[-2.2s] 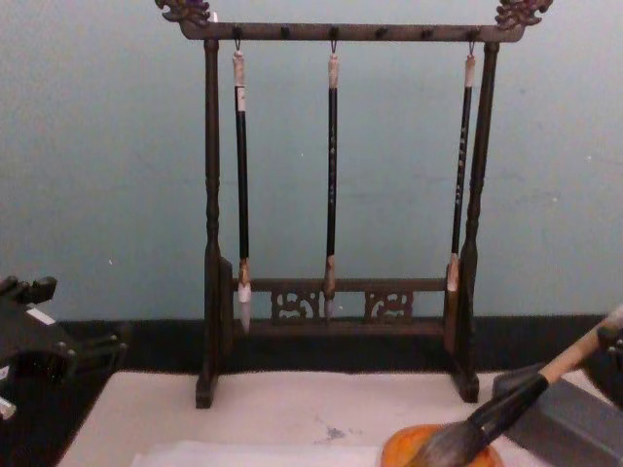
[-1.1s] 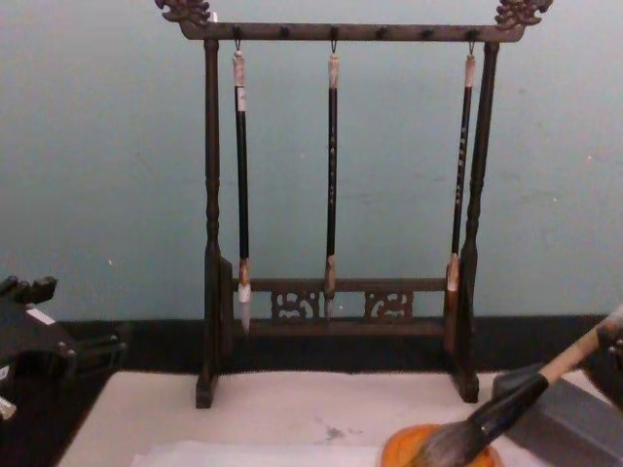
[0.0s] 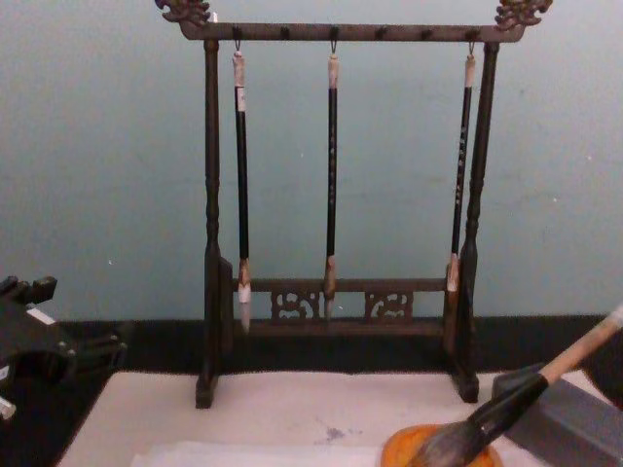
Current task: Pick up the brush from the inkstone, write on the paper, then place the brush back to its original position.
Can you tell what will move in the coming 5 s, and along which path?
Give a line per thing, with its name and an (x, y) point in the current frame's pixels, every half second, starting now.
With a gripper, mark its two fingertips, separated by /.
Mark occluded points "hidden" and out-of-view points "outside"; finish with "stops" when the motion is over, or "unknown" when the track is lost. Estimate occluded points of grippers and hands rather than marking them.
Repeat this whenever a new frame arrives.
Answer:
large calligraphy brush with wooden handle: (512, 402) (512, 402) (512, 402) (512, 402) (512, 402) (512, 402) (512, 402) (511, 399) (507, 380) (503, 315) (489, 253)
robot's right gripper: outside outside (609, 290)/outside (591, 293)/(616, 347) (580, 286)/(607, 338) (582, 289)/(606, 337) (589, 301)/(601, 325) (594, 309)/(599, 320) (582, 275)/(586, 286) (553, 195)/(559, 204) (512, 91)/(521, 96)

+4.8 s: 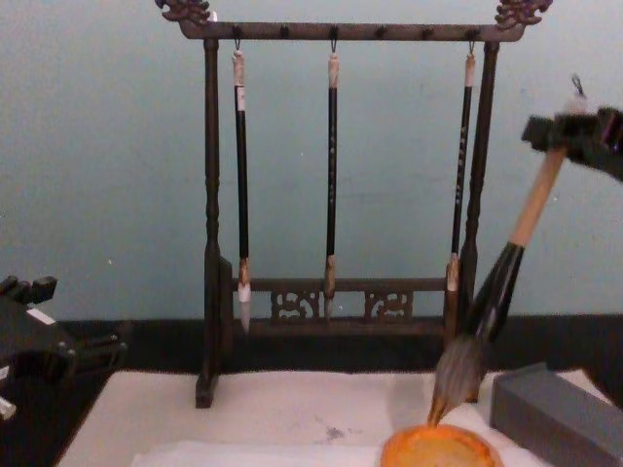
large calligraphy brush with wooden handle: (500, 275) (462, 251) (403, 288) (340, 342) (306, 372) (310, 378) (334, 368) (359, 368) (356, 363) (319, 366) (315, 401)
robot's right gripper: (533, 124)/(541, 130) (471, 69)/(481, 71) (365, 124)/(376, 122) (291, 173)/(303, 168) (258, 198)/(271, 194) (262, 222)/(274, 217) (293, 210)/(304, 205) (321, 219)/(333, 214) (324, 210)/(335, 205) (270, 191)/(282, 187) (278, 240)/(289, 235)

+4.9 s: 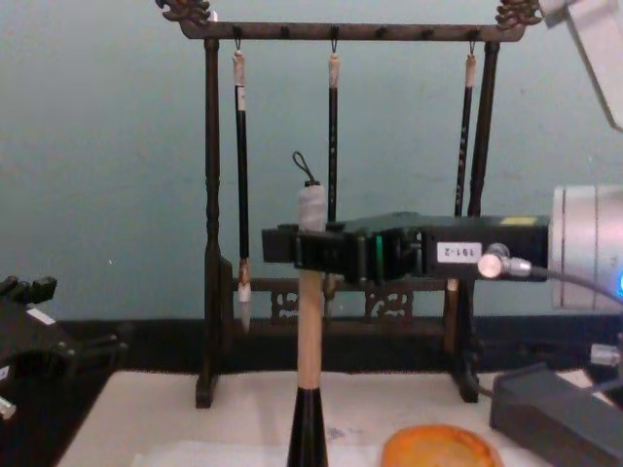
large calligraphy brush with wooden handle: (309, 405) (341, 386) (363, 382) (363, 365) (358, 349) (368, 321) (425, 257) (503, 288) (532, 330) (526, 367) (515, 376)
robot's right gripper: (270, 236)/(282, 231) (310, 229)/(321, 225) (338, 235)/(350, 229) (339, 218)/(350, 213) (333, 183)/(345, 180) (344, 166)/(355, 164) (459, 95)/(468, 101) (559, 144)/(563, 155) (598, 215)/(600, 229) (588, 263)/(593, 275) (579, 280)/(584, 291)

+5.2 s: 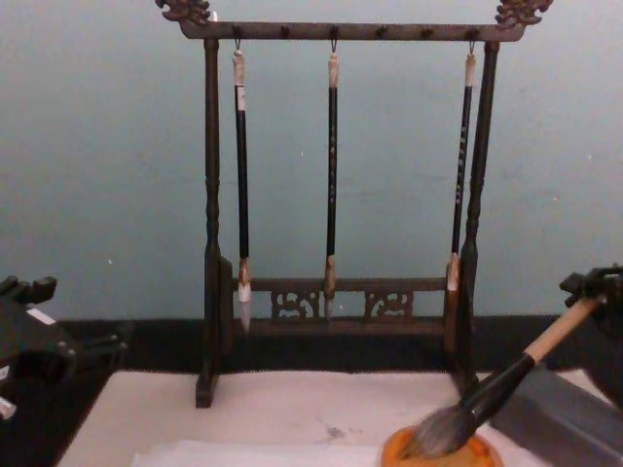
robot's right gripper: (575, 284)/(579, 295) (580, 297)/(584, 309) (578, 304)/(582, 317) (579, 307)/(583, 320) (578, 308)/(583, 320) (577, 301)/(581, 313) (573, 296)/(582, 320) (573, 280)/(593, 333) (601, 277)/outside (555, 239)/outside (513, 274)/(592, 257)

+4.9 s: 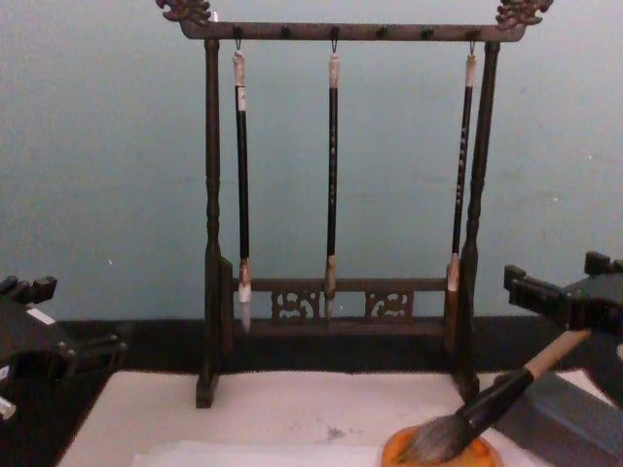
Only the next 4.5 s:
robot's right gripper: (512, 269)/(591, 253) (522, 294)/(601, 279) stops

